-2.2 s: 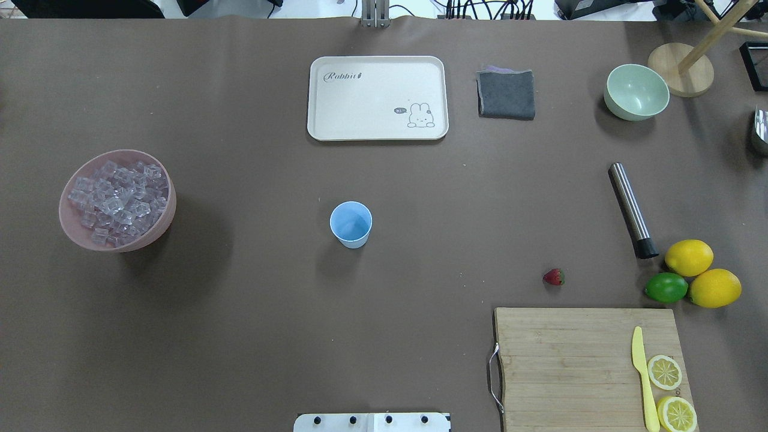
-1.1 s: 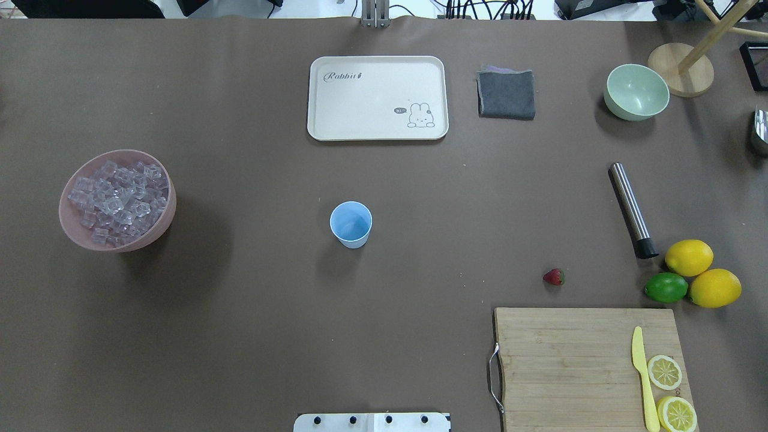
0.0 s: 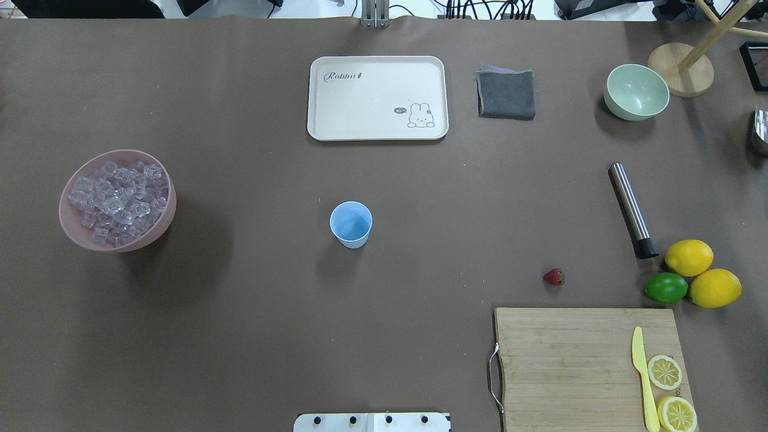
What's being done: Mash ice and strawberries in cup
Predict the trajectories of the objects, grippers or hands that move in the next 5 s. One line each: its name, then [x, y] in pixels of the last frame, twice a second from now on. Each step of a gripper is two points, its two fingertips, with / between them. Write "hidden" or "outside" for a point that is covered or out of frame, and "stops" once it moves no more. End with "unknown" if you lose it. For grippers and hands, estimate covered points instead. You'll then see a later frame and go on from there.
clear ice cube: [127, 217] [127, 217] [127, 217] [127, 217] [127, 217] [127, 217] [127, 217] [127, 217] [127, 217] [127, 217] [120, 198]
robot's left gripper: outside outside outside [3, 158]/[46, 178] [46, 181]/[83, 204] [77, 192]/[110, 215] [93, 194]/[123, 215] [98, 195]/[127, 216] [102, 197]/[130, 217] [109, 202]/[127, 214] [110, 190]/[119, 196]

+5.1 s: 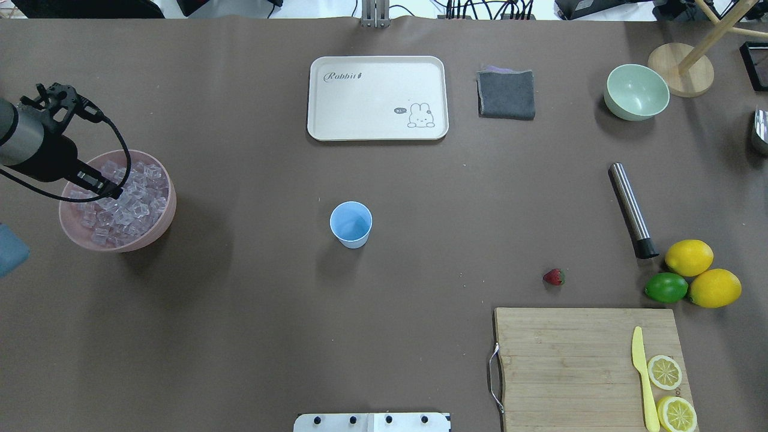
clear ice cube: [119, 196] [139, 186] [229, 178] [272, 198] [315, 219] [343, 232] stops
robot's left gripper: [110, 189]/[119, 194] [128, 173]/[137, 178] [227, 174]/[238, 176] [314, 202]/[326, 204] [332, 210]/[346, 211] [314, 202]/[356, 206] [213, 179]/[256, 186] [99, 206]/[144, 212] [78, 217]/[122, 220] [93, 218]/[132, 222] [103, 224]/[140, 230]

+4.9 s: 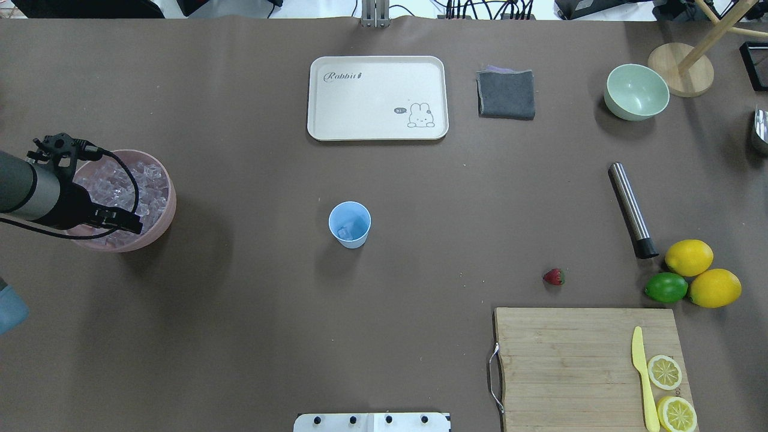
clear ice cube: [142, 223] [142, 224] [143, 224] [140, 226] [139, 224] [138, 221] [133, 210] [196, 179] [298, 177] [349, 190] [354, 215]
robot's left gripper: [102, 223]/[139, 229] [107, 224]/[146, 231] [113, 224]/[149, 230] [129, 226]/[140, 228] [128, 224]/[139, 226] [129, 222]/[140, 224] [123, 209]/[134, 211] [176, 180]/[188, 180] [286, 188]/[299, 186] [333, 205]/[345, 204] [338, 217]/[352, 216]

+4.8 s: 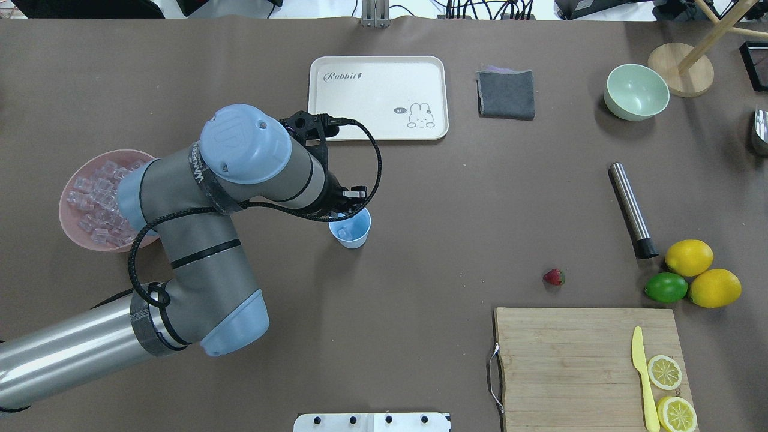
clear ice cube: [359, 202] [350, 228] stops
robot's left gripper: [337, 213]/[350, 212] [320, 210]/[357, 208] [232, 178]/[276, 182] [129, 163]/[170, 180] [82, 171]/[122, 194] [93, 193]/[132, 215] [97, 205]/[135, 227] [104, 209]/[136, 228] [124, 216]/[125, 217] [121, 210]/[121, 211] [126, 191]/[135, 196]
robot's right gripper: outside outside outside outside [763, 216]/outside [759, 219]/outside [758, 219]/outside [761, 221]/outside outside outside outside

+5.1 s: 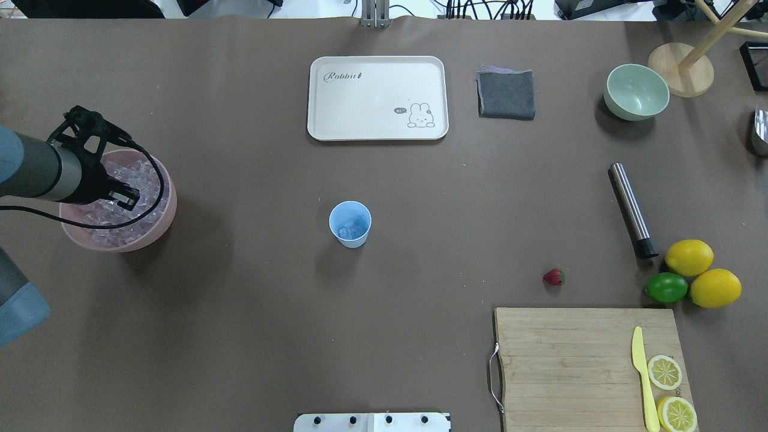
robot's left gripper: [127, 189]/[136, 194] [132, 178]/[145, 185] [122, 175]/[147, 188] [120, 193]/[144, 206] [127, 215]/[152, 227] [126, 219]/[153, 231] [130, 221]/[150, 230] [135, 225]/[145, 230] [119, 211]/[119, 211] [108, 201]/[113, 204] [71, 190]/[100, 201]

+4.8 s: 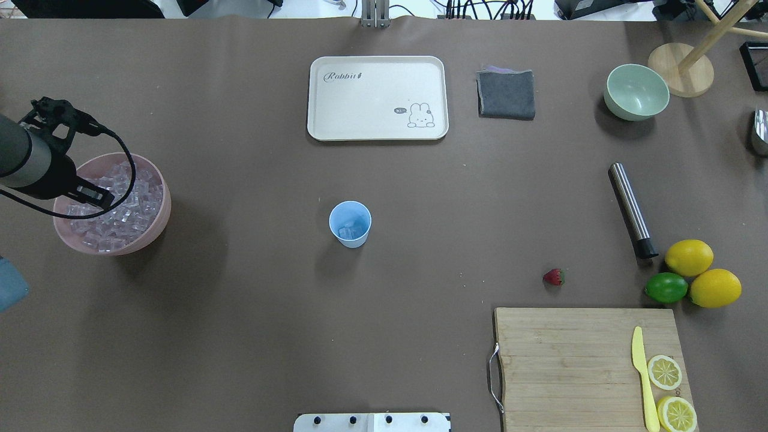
clear ice cube: [80, 210] [80, 210] [80, 210] [80, 210] [80, 210] [80, 210] [79, 211] [81, 212] [122, 183] [245, 176] [321, 189]
robot's left gripper: [87, 196]/[103, 203] [66, 188]/[96, 199] [62, 195]/[91, 203] [60, 199]/[91, 206] [63, 202]/[94, 208] [64, 203]/[94, 208] [72, 206]/[92, 209] [80, 208]/[94, 210] [117, 184]/[131, 185] [238, 174]/[253, 172] [321, 188]/[335, 185]
robot's right gripper: outside outside outside outside outside outside outside outside outside outside [724, 226]/[765, 223]

